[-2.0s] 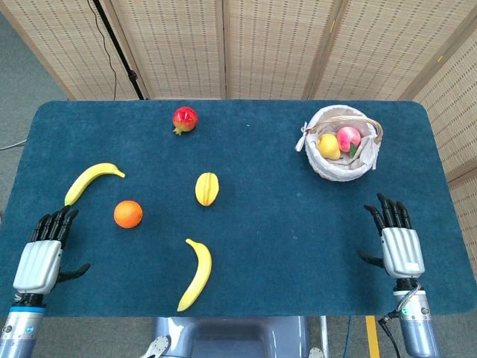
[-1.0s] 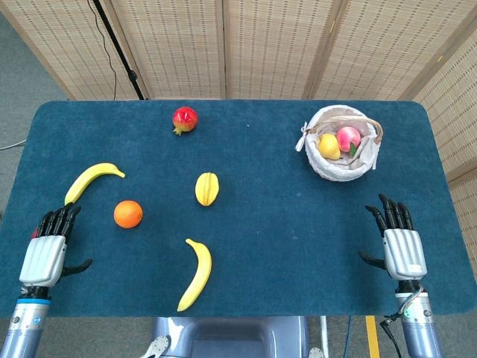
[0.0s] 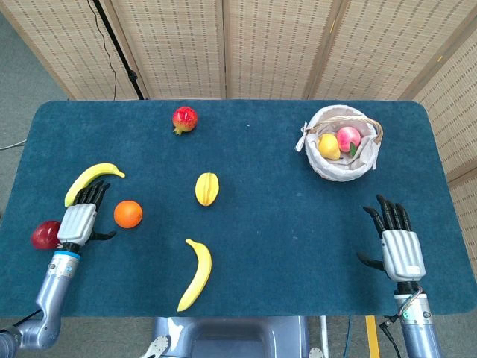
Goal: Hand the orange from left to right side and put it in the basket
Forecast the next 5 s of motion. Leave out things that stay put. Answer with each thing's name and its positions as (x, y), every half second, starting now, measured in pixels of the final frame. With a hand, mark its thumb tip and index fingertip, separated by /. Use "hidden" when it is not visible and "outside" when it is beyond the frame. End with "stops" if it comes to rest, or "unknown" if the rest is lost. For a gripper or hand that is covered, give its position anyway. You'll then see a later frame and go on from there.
orange: (128, 214) (130, 213) (128, 214) (120, 218) (130, 215) (175, 213) (225, 214) (249, 218) (255, 223) (250, 216) (247, 215)
left robot hand: (116, 233)/(110, 184) (143, 227)/(140, 180) (143, 229)/(141, 198) (136, 223)/(130, 213) (147, 220)/(142, 210) (192, 222)/(189, 211) (239, 226)/(238, 215) (262, 230)/(265, 216) (267, 235)/(276, 214) (263, 239)/(280, 203) (236, 230)/(253, 186)
right robot hand: (357, 254)/(364, 207) (356, 254)/(361, 208) (363, 253)/(370, 206) (365, 254)/(374, 206) (361, 254)/(368, 207) (359, 256)/(366, 210) (365, 259)/(373, 212) (367, 260)/(376, 213) stops

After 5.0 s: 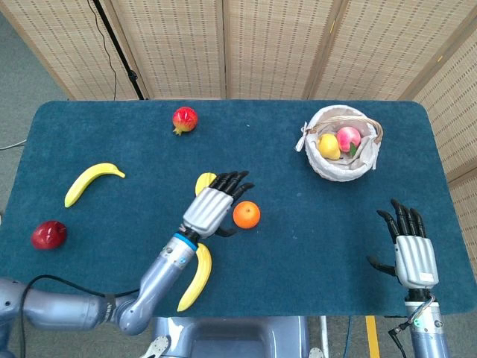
orange: (247, 215) (247, 215) (247, 215) (247, 215) (247, 215) (248, 217) (251, 223) (268, 217) (285, 200) (303, 176) (321, 156)
left robot hand: (236, 230)/(253, 186) (145, 243)/(150, 194) (107, 258)/(103, 210) (103, 256)/(97, 208) (100, 254)/(93, 207) (98, 253)/(92, 206) (97, 253)/(89, 206) (97, 253)/(90, 206) (99, 254)/(93, 207) (101, 255)/(96, 208) (103, 257)/(98, 209)
right robot hand: (368, 257)/(377, 210) (355, 259)/(360, 212) (320, 269)/(313, 222) (280, 268)/(267, 221) (257, 255)/(245, 207) (248, 244)/(240, 203) (240, 240)/(237, 214) (253, 231)/(253, 210) (270, 213)/(270, 192) (287, 189)/(288, 168) (307, 168)/(307, 147)

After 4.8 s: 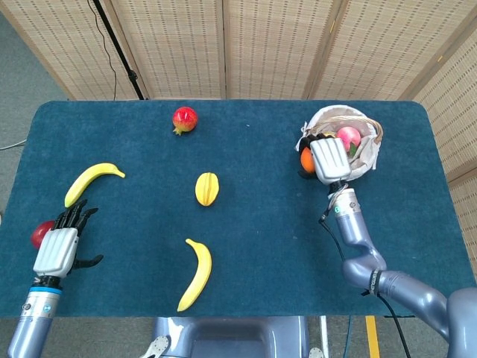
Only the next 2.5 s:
orange: (315, 159) (332, 152) (339, 153) (341, 159) stops
left robot hand: (103, 257)/(98, 209) (104, 258)/(99, 210) (104, 258)/(99, 210) (101, 257)/(95, 209) (94, 256)/(88, 208) (91, 256)/(83, 208)
right robot hand: (300, 172)/(300, 150) (317, 163)/(318, 143) (329, 163)/(327, 134) (328, 181)/(324, 145) (331, 219)/(329, 186) (350, 242)/(350, 210)

